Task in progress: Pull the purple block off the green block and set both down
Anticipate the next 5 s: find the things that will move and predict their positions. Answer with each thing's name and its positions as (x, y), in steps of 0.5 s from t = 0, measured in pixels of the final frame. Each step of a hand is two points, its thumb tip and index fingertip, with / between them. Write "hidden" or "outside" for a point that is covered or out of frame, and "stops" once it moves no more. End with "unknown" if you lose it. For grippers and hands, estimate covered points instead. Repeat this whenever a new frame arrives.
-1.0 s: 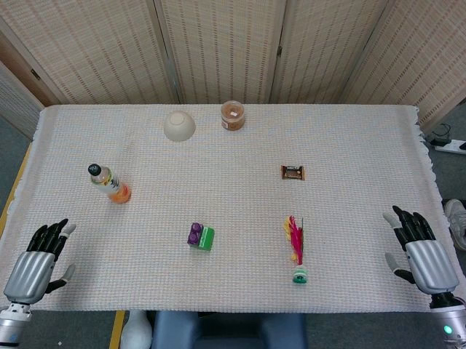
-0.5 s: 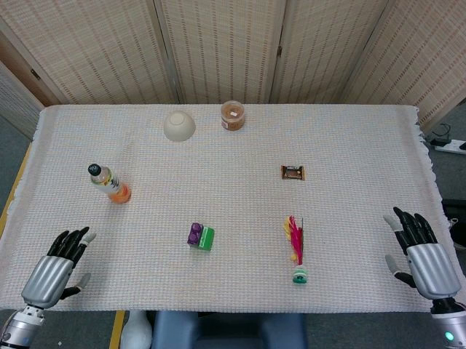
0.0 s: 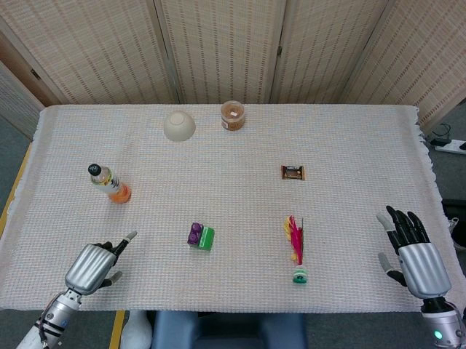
purple block: (195, 234) (195, 234) (195, 234) (195, 234) (195, 234) (196, 235) (198, 231) (195, 226) (203, 219) (204, 214) (206, 214)
green block: (205, 238) (205, 238) (205, 238) (205, 238) (205, 238) (206, 239) (210, 234) (210, 227) (218, 221) (220, 215) (222, 215)
left robot hand: (120, 273)/(136, 233) (153, 258)/(160, 218) (183, 255)/(189, 217) (193, 250)/(199, 217) (194, 249)/(200, 220) (196, 249)/(201, 222) (199, 245)/(202, 218) (199, 240)/(198, 213) (208, 233)/(206, 207) (210, 228)/(208, 201) (212, 228)/(209, 201)
right robot hand: (379, 254)/(377, 214) (379, 246)/(378, 207) (380, 242)/(380, 203) (382, 242)/(382, 203) (381, 242)/(382, 203) (380, 242)/(381, 203) (375, 244)/(374, 205) (343, 247)/(339, 210) (296, 239)/(295, 200) (260, 239)/(261, 201) (242, 236)/(245, 199)

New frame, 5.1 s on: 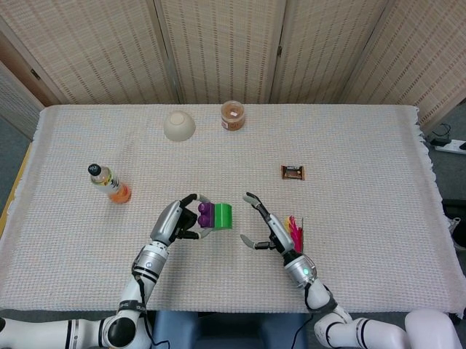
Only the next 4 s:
purple block: (206, 215) (213, 220) (211, 218) (208, 217) (194, 207) (170, 209) (160, 222) stops
green block: (222, 216) (227, 222) (226, 219) (227, 217) (241, 212) (262, 206) (283, 216) (276, 225) (270, 214)
left robot hand: (212, 229)/(210, 201) (217, 234)/(216, 207) (217, 232)/(215, 205) (213, 230)/(212, 204) (199, 220)/(197, 193) (175, 222)/(173, 197) (165, 236)/(162, 211) (163, 236)/(159, 201) (162, 232)/(160, 193)
right robot hand: (241, 235)/(243, 197) (229, 236)/(228, 204) (226, 232)/(224, 205) (228, 230)/(228, 204) (245, 225)/(244, 198) (269, 220)/(263, 191) (291, 228)/(282, 201) (288, 236)/(277, 204) (291, 234)/(279, 197)

